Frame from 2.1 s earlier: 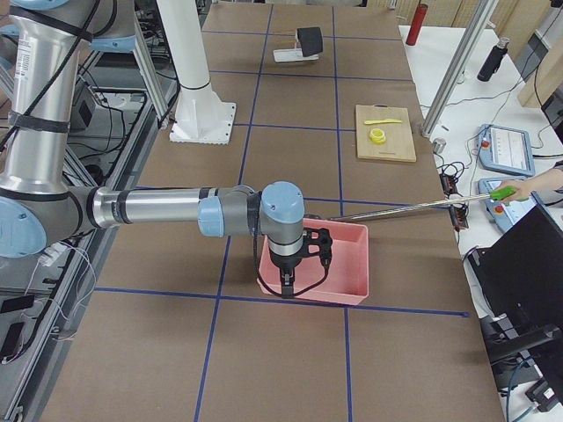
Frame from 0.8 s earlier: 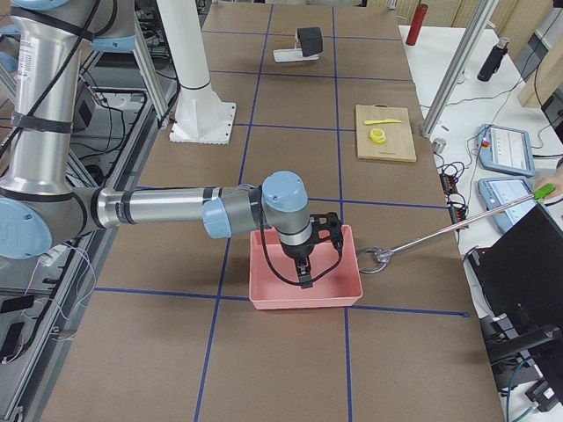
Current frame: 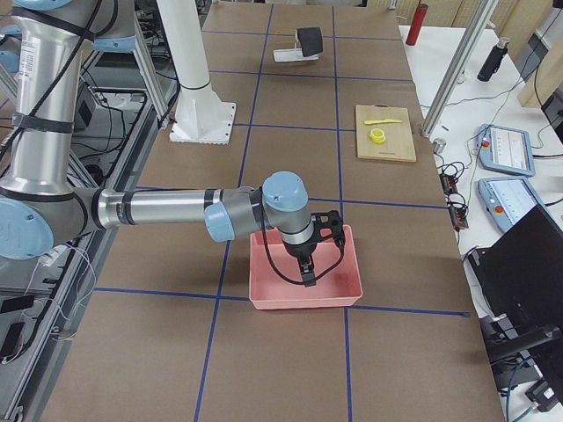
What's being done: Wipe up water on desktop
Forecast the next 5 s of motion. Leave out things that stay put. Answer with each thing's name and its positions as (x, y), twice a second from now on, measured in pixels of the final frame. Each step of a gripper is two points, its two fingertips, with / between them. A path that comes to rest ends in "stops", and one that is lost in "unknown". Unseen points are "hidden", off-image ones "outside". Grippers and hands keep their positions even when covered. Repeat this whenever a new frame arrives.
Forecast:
robot's left gripper: outside (327, 1)/(324, 6) (313, 17)/(313, 21) (310, 25)/(309, 28) (309, 28)/(309, 30) (309, 29)/(309, 31) (309, 29)/(309, 31) (309, 30)/(309, 30) (309, 30)/(309, 30) (309, 28)/(309, 28) (319, 22)/(319, 22)
robot's right gripper: (306, 252)/(312, 281) (312, 244)/(316, 273) (312, 245)/(316, 273) (313, 246)/(316, 274) (312, 247)/(315, 275) (311, 248)/(315, 276) (311, 248)/(315, 276) (311, 248)/(315, 277) (311, 248)/(315, 277) (311, 248)/(315, 276) (315, 243)/(321, 271)

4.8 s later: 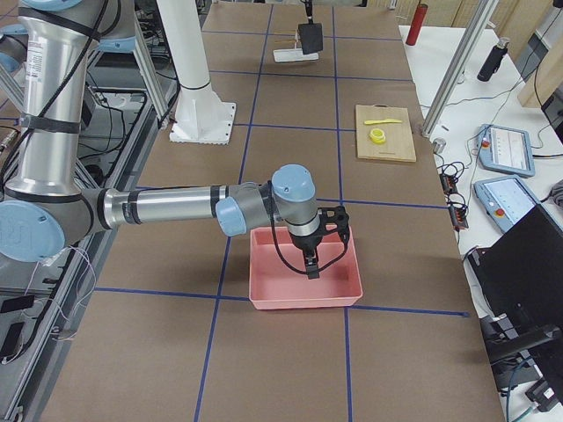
dark grey cloth: (311, 38) (326, 35) (341, 32) (347, 38) (344, 48) (338, 59) (329, 66) (319, 74) (314, 80) (311, 84) (308, 89)
robot's left gripper: (313, 25)/(313, 25) (328, 20)/(328, 20) (344, 17)/(344, 17) (349, 26)/(349, 26) (347, 36)/(347, 36) (339, 49)/(339, 49) (331, 56)/(331, 56) (320, 60)/(320, 60) (310, 65)/(310, 65) stops
robot's right gripper: (313, 246)/(317, 274) (319, 236)/(326, 264) (325, 207)/(337, 231) (330, 155)/(344, 175) (326, 118)/(339, 134) (312, 102)/(325, 115) (302, 93)/(314, 104) (303, 93)/(314, 102) (303, 93)/(314, 102) (308, 97)/(312, 100) (311, 98)/(311, 99)

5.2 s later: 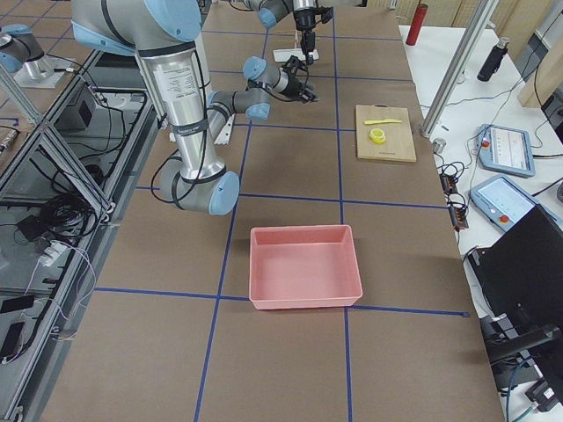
dark grey cloth: (307, 91) (313, 106) (318, 121) (320, 142) (319, 168) (315, 171) (310, 173) (307, 164) (306, 144) (304, 124) (299, 144)
robot's left gripper: (310, 66)/(311, 65) (326, 51)/(329, 49) (344, 29)/(342, 34) (349, 1)/(343, 11) outside outside outside stops
robot's right gripper: (313, 98)/(314, 98) (322, 100)/(323, 101) (332, 114)/(333, 114) (337, 143)/(338, 143) (330, 181)/(330, 181) (314, 216)/(314, 216) (309, 197)/(309, 197) (300, 159)/(300, 160) (302, 128)/(302, 128) (296, 130)/(296, 130) (288, 157)/(288, 158)

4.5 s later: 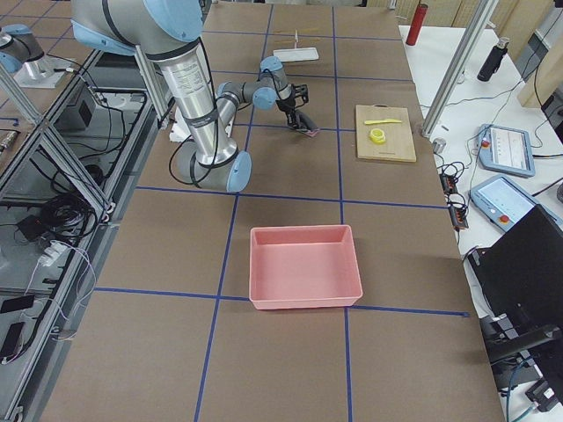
dark grey cloth: (304, 124) (299, 144) (294, 165) (291, 177) (297, 153) (304, 130) (304, 133) (300, 148) (300, 165) (301, 182) (301, 171)
robot's right gripper: (296, 130)/(296, 130) (288, 157)/(288, 158) (283, 186)/(283, 187) (286, 183)/(286, 183) (295, 153)/(295, 154) (301, 128)/(301, 128) (299, 130)/(299, 130) (296, 157)/(296, 157) (292, 186)/(292, 187) (295, 200)/(295, 200) (309, 174)/(309, 174)

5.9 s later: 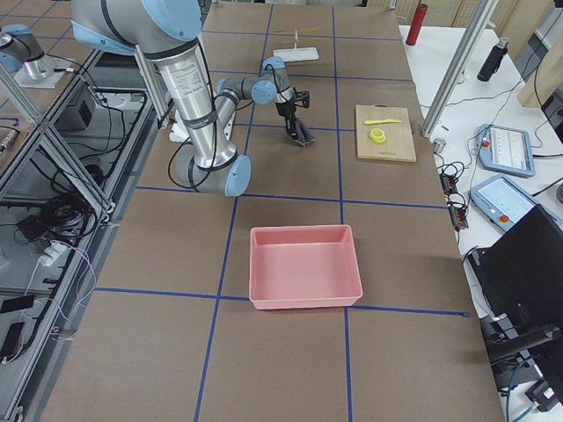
dark grey cloth: (301, 132) (300, 155) (301, 169) (306, 163) (311, 157) (314, 153) (314, 152) (315, 150) (304, 167) (288, 205) (275, 247)
robot's right gripper: (296, 139)/(296, 139) (296, 162)/(296, 162) (295, 192)/(295, 193) (299, 201)/(299, 201) (315, 173)/(316, 173) (316, 139)/(315, 140) (318, 132)/(318, 132) (318, 148)/(318, 149) (302, 172)/(302, 173) (286, 209)/(286, 210) (274, 256)/(275, 257)

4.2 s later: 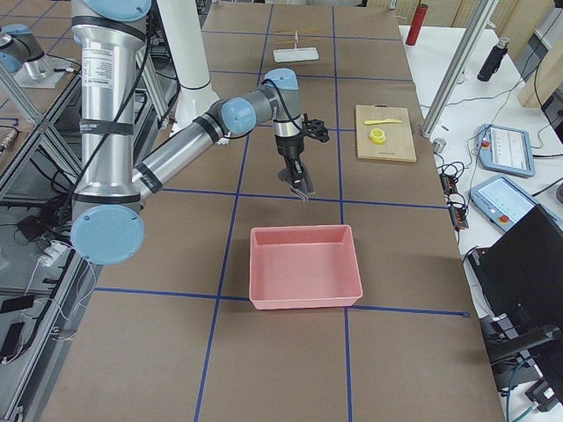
dark grey cloth: (296, 178) (281, 225) (276, 252) (279, 265) (282, 278) (282, 276) (279, 275) stops
robot's right gripper: (297, 187)/(297, 187) (275, 229)/(275, 229) (279, 267)/(279, 268) (280, 266)/(280, 267) (276, 252)/(284, 267) (271, 255)/(278, 282) (291, 251)/(293, 279) (295, 262)/(297, 290) (302, 269)/(304, 296) (299, 257)/(299, 286) (295, 252)/(295, 280)

